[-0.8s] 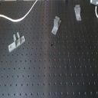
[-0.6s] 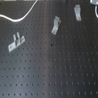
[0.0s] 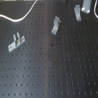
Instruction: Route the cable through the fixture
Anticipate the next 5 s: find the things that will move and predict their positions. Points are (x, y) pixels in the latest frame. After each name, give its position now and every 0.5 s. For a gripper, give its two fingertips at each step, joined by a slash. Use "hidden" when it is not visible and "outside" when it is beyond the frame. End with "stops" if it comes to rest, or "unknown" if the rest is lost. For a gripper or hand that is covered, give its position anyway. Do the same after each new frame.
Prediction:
white cable: (44, 9) (45, 9) (46, 9) (48, 9) (49, 10) stops
robot gripper: outside outside (77, 4)/(77, 2) (71, 5)/(71, 4) (71, 7)/(71, 5) (73, 8)/(73, 7) (75, 9)/(74, 8) (75, 9)/(75, 8) (75, 9)/(75, 8) (75, 9)/(75, 8) (74, 9)/(75, 7)

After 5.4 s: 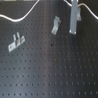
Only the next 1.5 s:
robot gripper: (74, 9)/(74, 7) (73, 11)/(73, 9) (73, 12)/(74, 10) (73, 13)/(74, 11)

